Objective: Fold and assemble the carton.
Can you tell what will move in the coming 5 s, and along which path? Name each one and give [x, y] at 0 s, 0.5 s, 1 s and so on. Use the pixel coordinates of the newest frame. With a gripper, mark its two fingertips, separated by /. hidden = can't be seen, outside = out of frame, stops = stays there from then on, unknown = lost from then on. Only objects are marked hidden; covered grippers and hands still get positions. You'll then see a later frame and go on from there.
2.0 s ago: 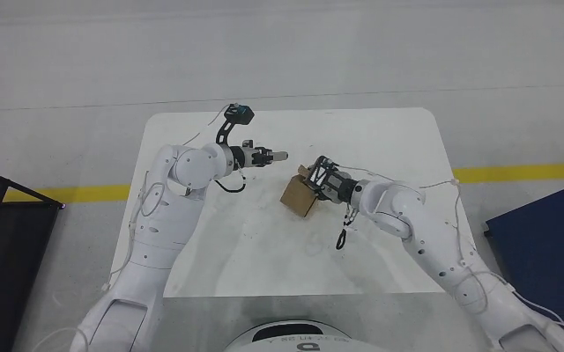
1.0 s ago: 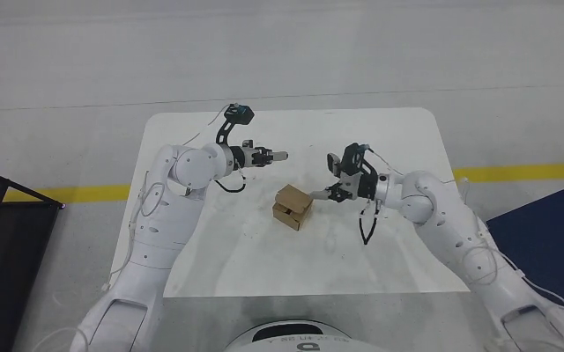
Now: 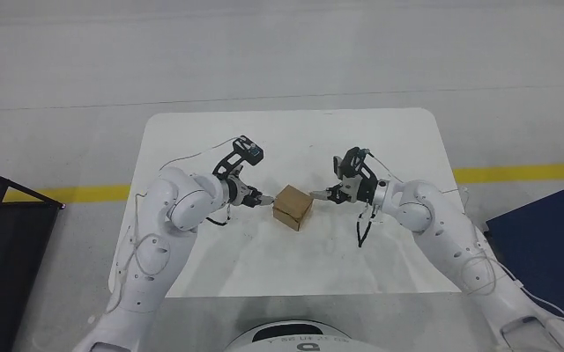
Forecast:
small brown cardboard carton: [293, 208] [301, 201] [304, 198] stops
robot's left gripper: [237, 171]/[274, 203] [255, 165]/[290, 198] [257, 164]/[290, 200] [256, 164]/[289, 199] [254, 162]/[286, 197] [250, 160]/[282, 196] [258, 157]/[289, 193] [262, 158]/[292, 194] stops
robot's right gripper: [309, 197]/[329, 162] [305, 198]/[326, 165] [311, 187]/[330, 163] [307, 184]/[327, 166] [307, 180]/[324, 165] [305, 180]/[323, 165] [305, 180]/[322, 166] [304, 180]/[319, 168] [305, 179]/[319, 168] [307, 181]/[322, 170] [305, 184]/[319, 175]

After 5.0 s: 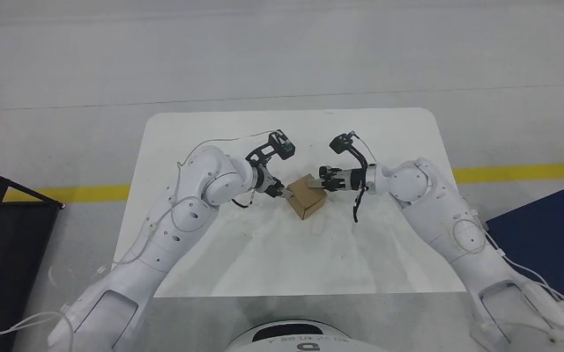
robot's right gripper: [305, 184]/[319, 175] [314, 187]/[324, 180] [313, 190]/[322, 183] [312, 190]/[321, 184] [310, 194]/[319, 187] [308, 194]/[317, 188] [308, 193]/[318, 186] stops

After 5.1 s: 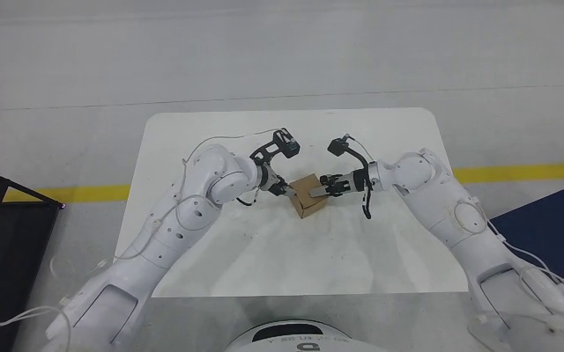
small brown cardboard carton: [308, 195] [308, 195] [308, 194] [308, 194] [308, 193] [308, 193] [308, 192] [308, 192] [308, 192] [306, 189] [302, 178]
robot's left gripper: [267, 158]/[296, 195] [267, 159]/[295, 196] [267, 155]/[297, 192] [259, 153]/[291, 189] [254, 143]/[290, 166] stops
robot's right gripper: [309, 194]/[320, 185] [309, 194]/[321, 184] [308, 194]/[322, 182] [310, 191]/[325, 175] [316, 195]/[325, 169] [316, 191]/[316, 190] [313, 187]/[313, 187] [312, 185]/[312, 185] [309, 187]/[309, 187] [317, 204]/[317, 204] [313, 182]/[314, 182]

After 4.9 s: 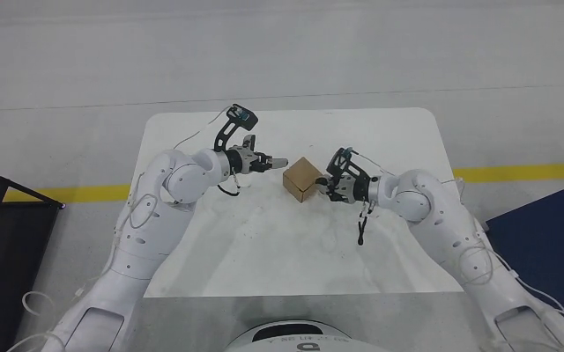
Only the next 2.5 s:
robot's left gripper: [253, 142]/[289, 164] [253, 142]/[289, 164] [253, 142]/[289, 164] [244, 143]/[282, 166] [217, 143]/[259, 167] [249, 146]/[284, 175]
robot's right gripper: [314, 186]/[314, 186] [321, 180]/[321, 180] [312, 182]/[312, 182] [305, 189]/[305, 189] [330, 180]/[330, 179] [344, 180]/[344, 179]

